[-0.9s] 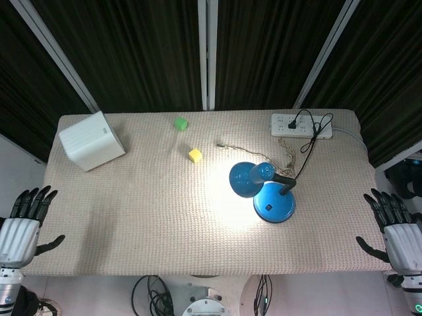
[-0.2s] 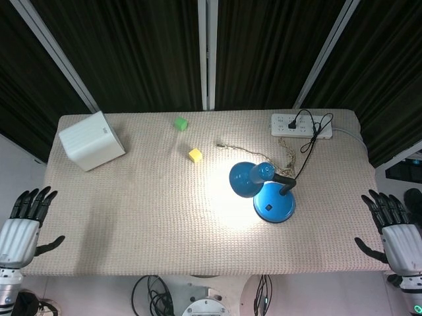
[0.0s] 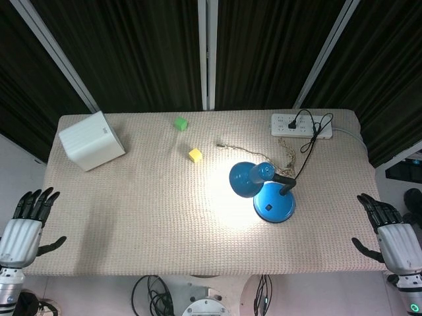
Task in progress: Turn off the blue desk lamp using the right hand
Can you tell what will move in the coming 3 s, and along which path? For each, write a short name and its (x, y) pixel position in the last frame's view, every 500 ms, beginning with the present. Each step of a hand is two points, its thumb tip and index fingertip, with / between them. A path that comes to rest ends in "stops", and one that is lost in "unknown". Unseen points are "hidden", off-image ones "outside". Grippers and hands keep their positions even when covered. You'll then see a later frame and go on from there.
right robot hand: (353, 239)/(358, 196) (319, 251)/(310, 207) (299, 251)/(286, 209) (288, 247)/(272, 207) (285, 244)/(269, 207) stops

